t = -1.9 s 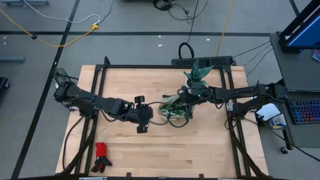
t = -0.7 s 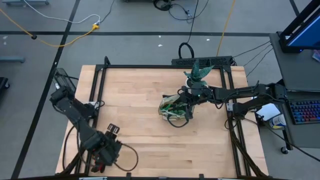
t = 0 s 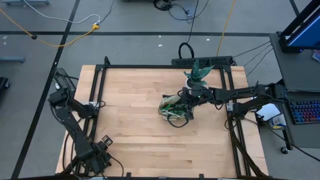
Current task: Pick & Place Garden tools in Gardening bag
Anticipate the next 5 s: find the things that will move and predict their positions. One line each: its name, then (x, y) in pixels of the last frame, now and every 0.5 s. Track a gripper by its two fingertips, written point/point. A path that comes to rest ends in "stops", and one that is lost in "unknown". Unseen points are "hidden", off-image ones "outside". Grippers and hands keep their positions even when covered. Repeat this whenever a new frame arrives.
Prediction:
red and black glove: hidden hidden (137, 138) (148, 135) (164, 130) (168, 125) (169, 124) (169, 123) (169, 123) (171, 123) (174, 121)
robot's left gripper: (101, 148)/(96, 153) (107, 149)/(105, 151) (126, 144)/(125, 144) (149, 135)/(148, 135) (163, 130)/(163, 130) (167, 126)/(166, 126) (168, 121)/(168, 121) (169, 120)/(168, 120) (169, 117)/(168, 120) (168, 118)/(167, 125) (170, 112)/(172, 119)
robot's right gripper: (174, 109)/(174, 104) (173, 108)/(172, 103) (171, 108)/(170, 103) (173, 116)/(171, 110) (174, 121)/(172, 116) (174, 121)/(171, 116) (173, 119)/(171, 115) (172, 117)/(172, 117) (172, 117)/(172, 117) (176, 117)/(176, 117) (177, 115)/(177, 114)

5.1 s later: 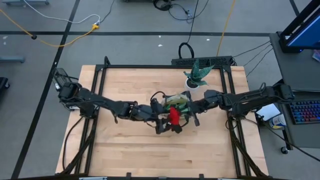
red and black glove: (174, 120) (175, 116) (175, 115) (174, 108) (173, 104) (173, 104) (171, 106) (171, 107) (172, 106) stops
robot's left gripper: (171, 112)/(173, 119) (174, 108)/(175, 113) (174, 110)/(174, 110) (171, 107)/(171, 107) (172, 99)/(172, 100) (171, 101)/(171, 102) (170, 103)/(170, 104) (169, 104)/(169, 105) (172, 106)/(172, 107) (172, 106)/(172, 106) (173, 109)/(173, 110)
robot's right gripper: (176, 113)/(176, 112) (175, 109)/(175, 109) (175, 109)/(175, 106) (177, 109)/(177, 103) (182, 112)/(181, 108) (184, 119)/(183, 115) (183, 115)/(182, 111) (182, 114)/(181, 110) (182, 114)/(181, 110) (182, 114)/(181, 111) (179, 105)/(179, 102)

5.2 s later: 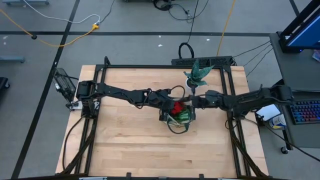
robot's left gripper: (174, 109)/(174, 111) (175, 107)/(175, 112) (172, 102)/(172, 107) (166, 108)/(165, 114) (168, 107)/(167, 112) (170, 109)/(169, 115) (166, 110)/(165, 115) (165, 110)/(164, 115) (163, 103)/(162, 108) (154, 95)/(154, 101) (144, 93)/(144, 99)
robot's right gripper: (178, 104)/(178, 101) (178, 107)/(178, 107) (179, 108)/(179, 108) (179, 107)/(179, 107) (179, 107)/(179, 107) (179, 107)/(179, 107) (179, 107)/(179, 107) (179, 107)/(179, 107) (178, 105)/(178, 105) (180, 102)/(180, 102) (183, 100)/(183, 100)

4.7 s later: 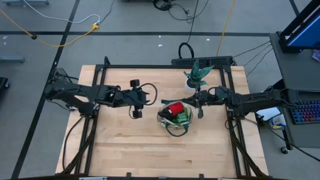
robot's left gripper: (150, 94)/(150, 100) (142, 94)/(143, 99) (141, 89)/(143, 94) (134, 81)/(137, 86) (123, 77)/(126, 82) (115, 80)/(117, 85) (115, 86)/(117, 90) (113, 87)/(114, 91) stops
robot's right gripper: (182, 101)/(182, 101) (183, 100)/(183, 100) (186, 99)/(186, 99) (193, 98)/(193, 98) (195, 98)/(195, 98) (197, 98)/(197, 98) (197, 98)/(197, 98) (196, 99)/(196, 99) (199, 100)/(199, 100) (204, 101)/(204, 101) (206, 101)/(206, 101)

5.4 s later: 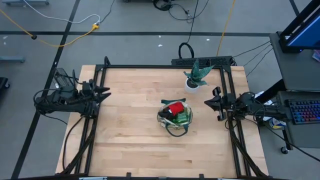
robot's left gripper: (111, 89)/(112, 93) (117, 97)/(116, 102) (124, 103)/(123, 108) stops

